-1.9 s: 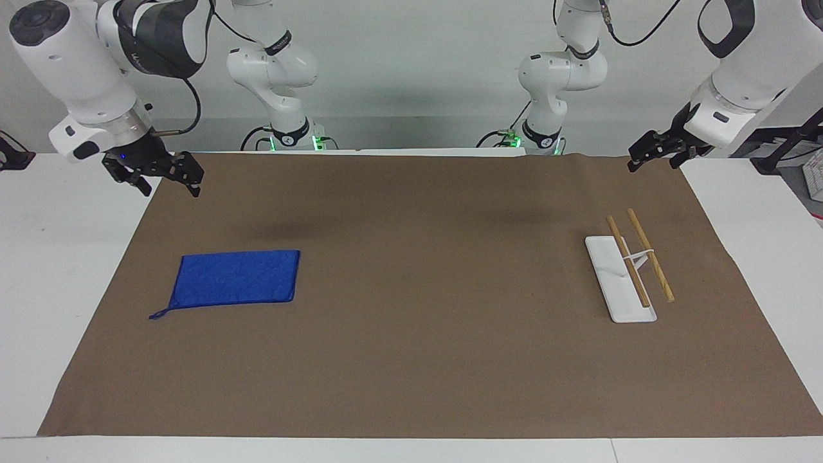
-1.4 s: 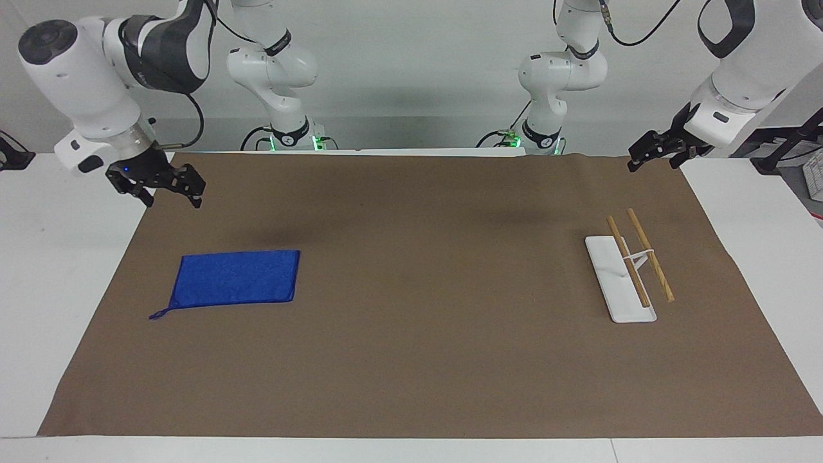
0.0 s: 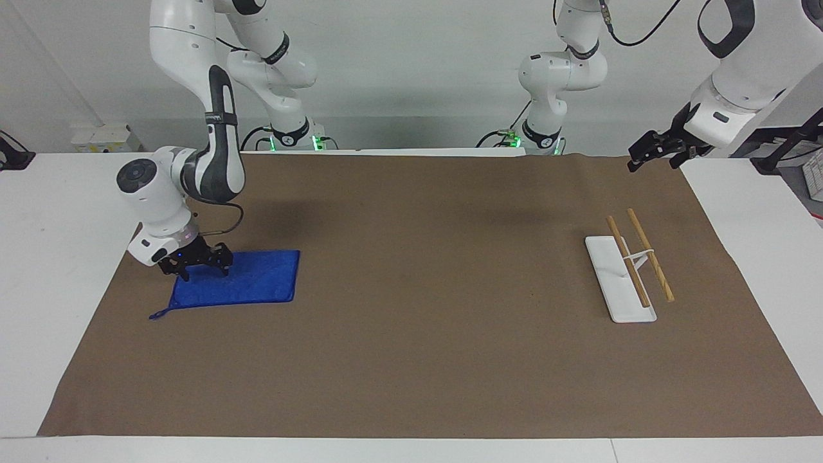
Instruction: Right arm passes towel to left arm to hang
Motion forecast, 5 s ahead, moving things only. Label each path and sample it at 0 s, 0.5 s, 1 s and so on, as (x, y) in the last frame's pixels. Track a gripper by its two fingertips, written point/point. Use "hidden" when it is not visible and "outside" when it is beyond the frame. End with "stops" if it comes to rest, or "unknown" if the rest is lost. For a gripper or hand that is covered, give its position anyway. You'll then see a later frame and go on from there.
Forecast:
blue towel: (235, 279) (235, 279) (236, 279) (239, 277) (262, 271) (311, 258) (419, 232) (504, 213) (533, 199) (535, 197) (539, 197)
robot's left gripper: (634, 168)/(673, 164) (634, 168)/(673, 164) (634, 168)/(673, 164) (634, 168)/(673, 164) (634, 168)/(673, 164) (635, 175)/(667, 163) (612, 211)/(609, 184) (593, 218)/(576, 187) (571, 215)/(555, 185) (563, 216)/(550, 194) (558, 211)/(557, 211)
robot's right gripper: (189, 278)/(226, 272) (194, 281)/(227, 276) (201, 280)/(224, 277) (213, 279)/(215, 279) (235, 268)/(237, 268) (309, 245)/(311, 245) (418, 214)/(420, 215) (501, 196)/(503, 197) (532, 183)/(534, 184) stops

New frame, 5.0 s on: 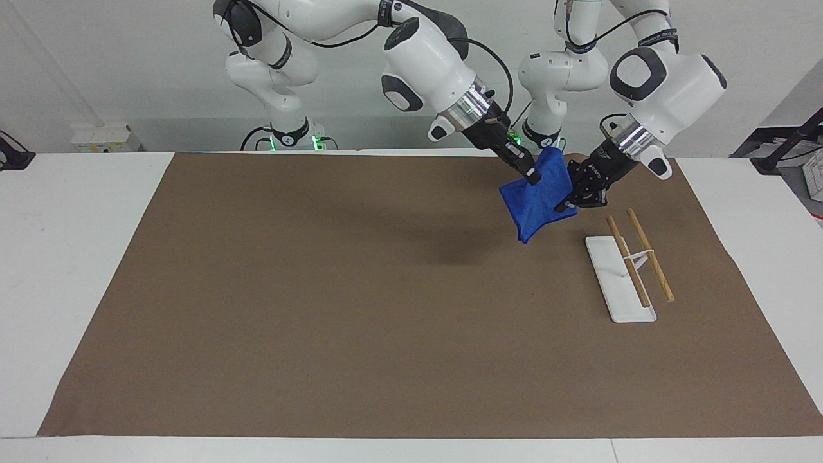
blue towel: (539, 197) (539, 197) (541, 216) (545, 236) (569, 241) (594, 248) (616, 255) (632, 259) (661, 265) (663, 264) (643, 268)
robot's left gripper: (558, 211)/(557, 211) (560, 212)/(560, 212) (560, 213)/(560, 212) (568, 216)/(567, 216) (579, 222)/(579, 222) (619, 230)/(620, 229) (640, 235)/(640, 235) (666, 242)/(667, 242) (717, 243)/(717, 243) (720, 241)/(720, 241) (707, 237)/(722, 236)
robot's right gripper: (536, 180)/(538, 181) (536, 180)/(538, 181) (532, 177)/(542, 183) (516, 178)/(542, 186) (425, 222)/(461, 223) (299, 215)/(339, 217) (192, 193)/(233, 193) (174, 187)/(219, 188) stops

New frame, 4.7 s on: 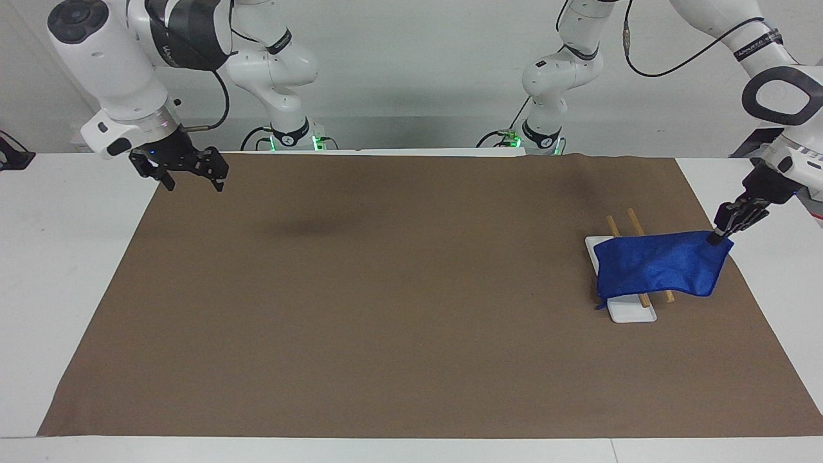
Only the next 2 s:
blue towel: (660, 264) (635, 270) stops
robot's left gripper: (715, 241)/(717, 241) (709, 228)/(735, 226) (676, 194)/(714, 191) (630, 178)/(671, 176) (624, 174)/(664, 172)

